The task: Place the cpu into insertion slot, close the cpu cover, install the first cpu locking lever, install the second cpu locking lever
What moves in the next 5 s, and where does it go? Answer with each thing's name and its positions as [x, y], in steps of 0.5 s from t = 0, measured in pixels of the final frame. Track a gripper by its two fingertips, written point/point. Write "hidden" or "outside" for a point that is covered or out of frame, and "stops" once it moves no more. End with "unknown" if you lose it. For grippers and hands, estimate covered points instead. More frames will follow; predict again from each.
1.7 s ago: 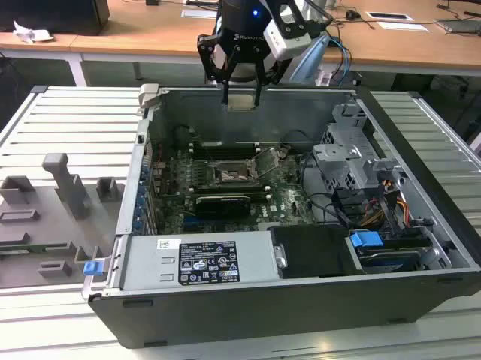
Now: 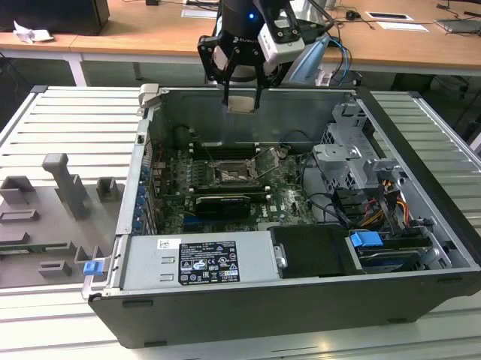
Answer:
silver CPU chip: [241, 104] [241, 105] [242, 106] [242, 107] [242, 108] [242, 108] [242, 109] [243, 110] [243, 111] stops
gripper: [254, 110]/[228, 108] [254, 111]/[228, 108] [255, 112]/[229, 108] [255, 114]/[230, 108] [256, 116]/[232, 108] [256, 117]/[233, 108] [256, 118]/[234, 108] [256, 119]/[234, 110] [256, 121]/[236, 110] [256, 123]/[237, 111] [256, 125]/[239, 112]

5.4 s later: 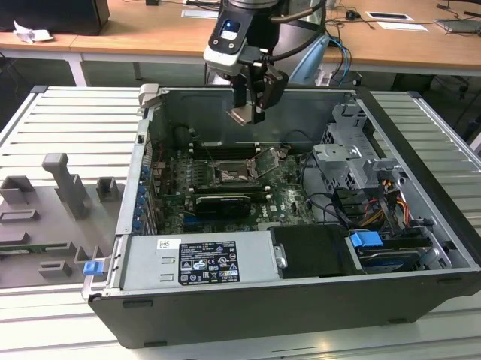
silver CPU chip: [244, 115] [245, 117] [245, 119] [246, 121] [246, 124] [246, 125] stops
gripper: [256, 127]/[241, 113] [255, 129]/[242, 114] [254, 132]/[243, 117] [253, 135]/[244, 120] [253, 138]/[245, 122] [253, 138]/[245, 123] [253, 139]/[245, 124] stops

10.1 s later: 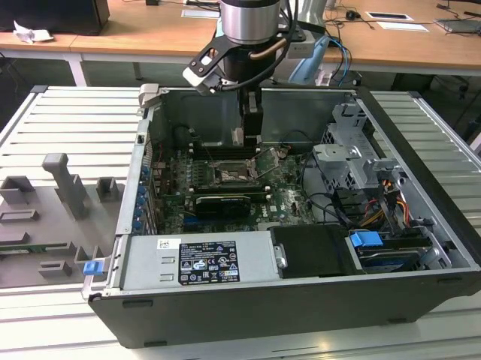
silver CPU chip: [247, 137] [246, 137] [246, 137] [246, 138] [245, 141] [244, 145] [243, 149] [243, 150] stops
gripper: [249, 150]/[247, 134] [249, 151]/[247, 135] [249, 151]/[247, 135] [249, 152]/[247, 136] [247, 158]/[245, 142] [246, 162]/[244, 146] [246, 163]/[244, 146] [246, 163]/[244, 147] [246, 165]/[244, 149] stops

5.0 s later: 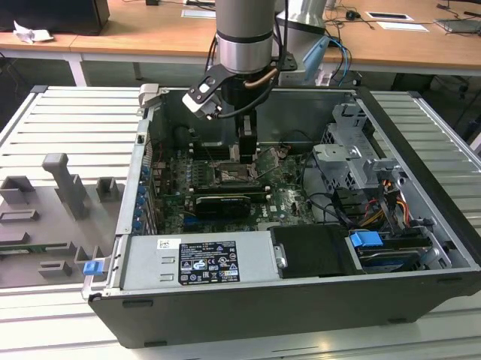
silver CPU chip: [243, 154] [243, 154] [243, 155] [243, 156] [242, 157] [241, 158] [240, 159] [240, 160] [237, 163] [235, 166] [235, 168]
gripper: [245, 167]/[244, 151] [245, 168]/[244, 152] [245, 169]/[244, 153] [245, 170]/[244, 154] [245, 170]/[243, 154] [245, 171]/[243, 155] [244, 172]/[242, 156] [241, 174]/[239, 158] [237, 176]/[235, 160] [235, 179]/[234, 164] [235, 181]/[234, 166]

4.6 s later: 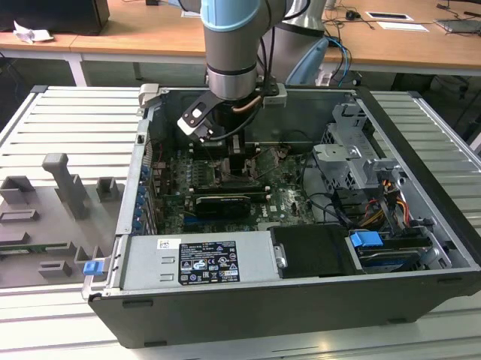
gripper: [235, 180]/[234, 164] [235, 181]/[233, 166] [235, 183]/[233, 168] [235, 184]/[233, 168] [235, 184]/[233, 167] [234, 184]/[233, 166] [232, 182]/[230, 164] [228, 182]/[227, 164] [223, 181]/[222, 163] [221, 179]/[220, 161] [216, 179]/[215, 161]

